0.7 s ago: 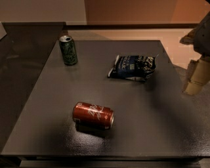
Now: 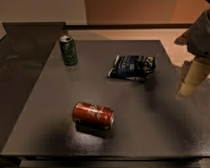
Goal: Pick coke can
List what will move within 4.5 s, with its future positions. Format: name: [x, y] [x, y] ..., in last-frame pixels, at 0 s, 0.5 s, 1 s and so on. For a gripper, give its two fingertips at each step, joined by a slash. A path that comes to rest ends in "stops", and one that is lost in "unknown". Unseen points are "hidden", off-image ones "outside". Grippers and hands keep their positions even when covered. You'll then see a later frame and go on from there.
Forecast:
red coke can: [94, 115] [94, 115] [94, 115] [94, 115] [94, 115] [94, 115] [94, 115] [93, 114] [92, 106] [92, 94]
robot gripper: [180, 97]/[176, 42] [161, 105]/[160, 51] [141, 114]/[144, 59] [122, 124]/[128, 69] [106, 140]/[112, 83] [96, 147]/[103, 91] [91, 146]/[97, 98] [92, 132]/[96, 104] [91, 120]/[95, 99] [92, 107]/[95, 86]

